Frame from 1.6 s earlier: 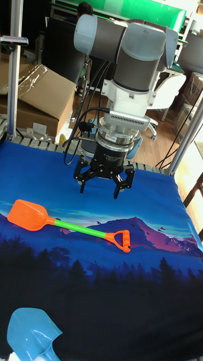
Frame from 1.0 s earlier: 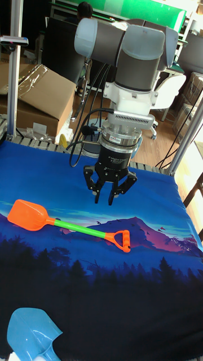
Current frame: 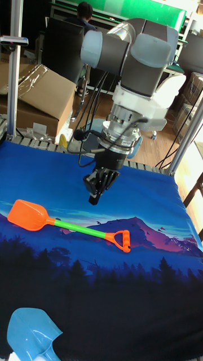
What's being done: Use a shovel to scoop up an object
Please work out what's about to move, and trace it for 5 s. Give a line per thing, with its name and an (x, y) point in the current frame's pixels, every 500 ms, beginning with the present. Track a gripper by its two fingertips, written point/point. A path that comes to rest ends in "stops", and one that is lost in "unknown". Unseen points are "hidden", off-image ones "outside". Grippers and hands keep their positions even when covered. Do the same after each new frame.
black two-finger gripper: (93, 204)/(95, 203) (90, 211)/(92, 208) (88, 217)/(90, 214) (89, 221)/(90, 217) (90, 225)/(91, 221) (92, 231)/(94, 226) (92, 231)/(93, 226) (89, 228)/(90, 220) (86, 226)/(87, 215) (85, 229)/(86, 217) (83, 233)/(85, 222)

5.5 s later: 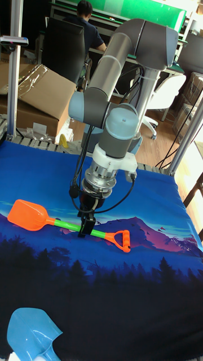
orange shovel with green shaft: (69, 226) (69, 223) (69, 220) (73, 214) (75, 212) (76, 210) (72, 206) (68, 205) (64, 207) (60, 210) (57, 210)
black two-finger gripper: (82, 237)/(84, 226) (83, 233)/(85, 225) (85, 230)/(87, 223) (89, 224)/(90, 219) (92, 220)/(93, 214) (93, 215)/(94, 210) (89, 210)/(89, 205) (85, 209)/(85, 204) (82, 210)/(82, 205) (78, 213)/(78, 208) (75, 213)/(75, 208)

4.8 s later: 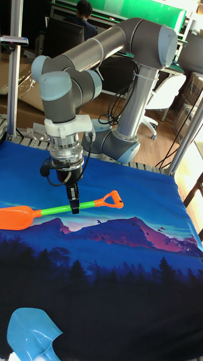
orange shovel with green shaft: (58, 210) (56, 210) (52, 210) (48, 210) (45, 210) (45, 209) (45, 207) (45, 204) (45, 205) (43, 205) (37, 205)
black two-finger gripper: (76, 213)/(75, 208) (74, 212)/(74, 207) (70, 213)/(70, 207) (66, 214)/(66, 209) (62, 216)/(62, 210) (63, 213)/(63, 208) (63, 210)/(63, 205) (63, 207)/(63, 202) (63, 207)/(63, 202) (61, 208)/(61, 203) (56, 207)/(55, 202)

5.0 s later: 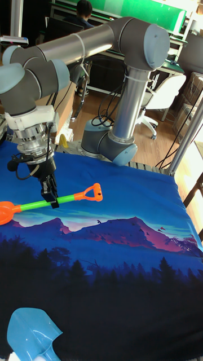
orange shovel with green shaft: (37, 205) (31, 204) (26, 203) (21, 203) (18, 203) (15, 202) (16, 203) (19, 203) (22, 203) (19, 202) (18, 202)
black two-finger gripper: (56, 207)/(55, 202) (50, 206)/(50, 201) (45, 206)/(45, 201) (41, 206)/(40, 200) (38, 205)/(38, 200) (35, 205)/(35, 200) (35, 206)/(35, 201) (38, 206)/(39, 201) (41, 206)/(41, 200) (39, 205)/(39, 200) (37, 205)/(37, 200)

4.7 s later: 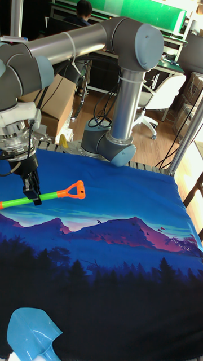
orange shovel with green shaft: (19, 202) (17, 202) (15, 203) (15, 204) (14, 206) (16, 206) (19, 207) (21, 207) (24, 206) (30, 207) (35, 211)
black two-finger gripper: (38, 205)/(38, 200) (36, 205)/(37, 200) (35, 206)/(35, 201) (34, 207)/(34, 202) (33, 208)/(33, 203) (35, 209)/(35, 204) (38, 210)/(38, 205) (40, 211)/(41, 206) (42, 211)/(44, 206) (48, 213)/(50, 208) (53, 217)/(55, 212)

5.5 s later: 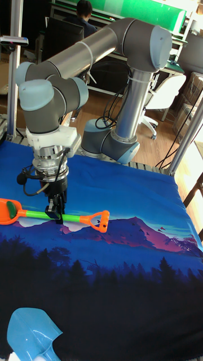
orange shovel with green shaft: (41, 215) (42, 215) (43, 214) (44, 214) (45, 213) (49, 214) (51, 218) (51, 221) (52, 221) (53, 217) (53, 215)
small green cucumber: (12, 210) (13, 206) (15, 203) (15, 200) (16, 197) (21, 197) (25, 197) (26, 199) (25, 202) (27, 197) (28, 194)
black two-finger gripper: (59, 223)/(61, 218) (57, 225)/(60, 220) (56, 225)/(59, 220) (54, 225)/(58, 220) (53, 224)/(57, 220) (56, 225)/(60, 220) (56, 228)/(63, 222) (53, 230)/(64, 222) (55, 227)/(62, 223) (57, 223)/(62, 219) (56, 220)/(62, 217)

